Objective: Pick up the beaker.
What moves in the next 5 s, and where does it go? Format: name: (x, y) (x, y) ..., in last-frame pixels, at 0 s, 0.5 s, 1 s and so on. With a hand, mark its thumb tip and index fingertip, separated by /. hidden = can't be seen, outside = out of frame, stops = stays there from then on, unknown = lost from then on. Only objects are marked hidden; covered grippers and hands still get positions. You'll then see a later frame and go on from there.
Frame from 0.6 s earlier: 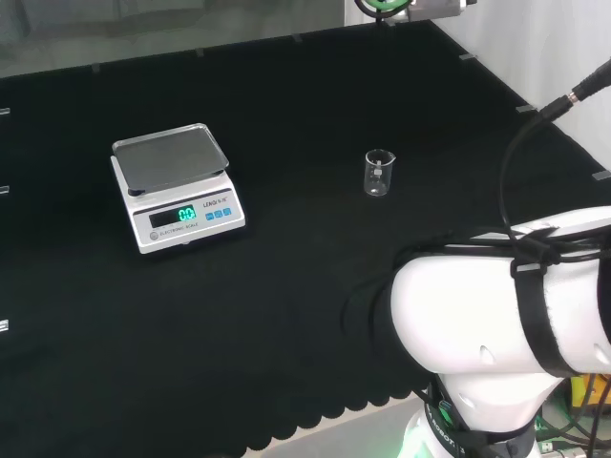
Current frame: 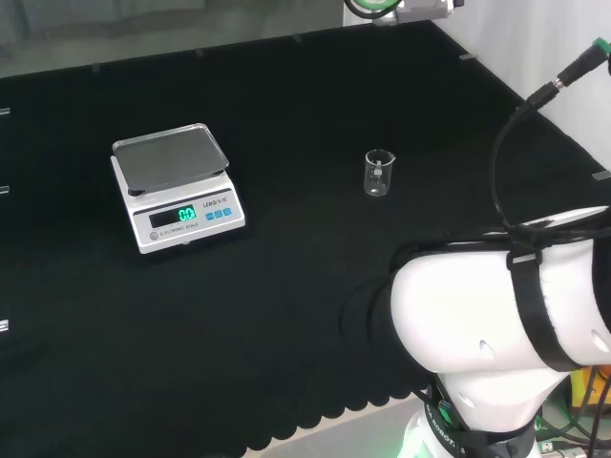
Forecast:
robot hand: outside outside (261, 12)/(311, 2) (270, 23)/(319, 7) (284, 41)/(331, 18) (297, 61)/(339, 33) (313, 76)/(352, 46) (324, 89)/(363, 60) (325, 106)/(362, 78) (332, 121)/(370, 96) (335, 136)/(372, 112)

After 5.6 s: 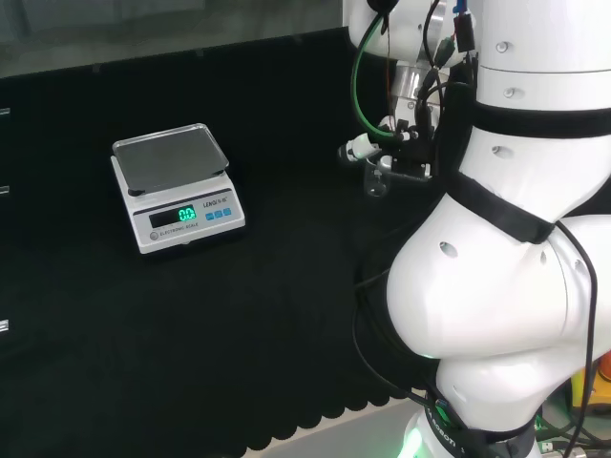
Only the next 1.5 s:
robot hand: (341, 153)/(378, 131) (348, 163)/(385, 138) (351, 172)/(377, 145) (350, 174)/(372, 151)

